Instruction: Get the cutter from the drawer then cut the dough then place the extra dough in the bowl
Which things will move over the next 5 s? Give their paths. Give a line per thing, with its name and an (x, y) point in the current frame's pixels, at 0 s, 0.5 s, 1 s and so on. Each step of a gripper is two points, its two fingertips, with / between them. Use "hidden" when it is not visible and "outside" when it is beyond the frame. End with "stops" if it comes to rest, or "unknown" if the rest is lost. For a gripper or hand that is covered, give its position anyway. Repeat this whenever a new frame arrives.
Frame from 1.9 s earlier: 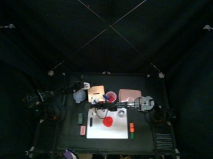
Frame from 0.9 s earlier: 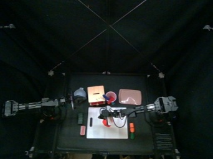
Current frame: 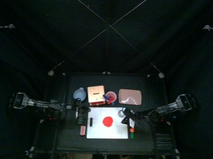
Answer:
metal cookie cutter: (121, 113) (121, 113) (121, 113) (121, 113) (121, 113) (121, 113) (119, 113) (115, 115) (111, 118) (110, 119) (109, 120)
left gripper: (91, 109)/(91, 111) (94, 109)/(93, 112) (96, 109)/(96, 112) stops
right gripper: (121, 122)/(123, 113) (125, 120)/(125, 116) (124, 116)/(125, 110) (123, 116)/(124, 110) (122, 115)/(122, 110) (122, 115)/(122, 110) (121, 113)/(121, 110) (117, 115)/(117, 112) (112, 118)/(112, 116) (111, 119)/(111, 117) (110, 120)/(110, 118)

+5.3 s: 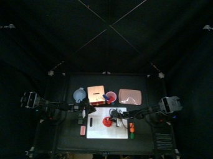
left gripper: (97, 109)/(97, 112) (96, 109)/(96, 111) (96, 109)/(96, 111) (97, 108)/(97, 111) (98, 110)/(98, 113) (100, 114)/(100, 117) (103, 119)/(102, 122) (104, 120)/(104, 124) (105, 119)/(105, 125) stops

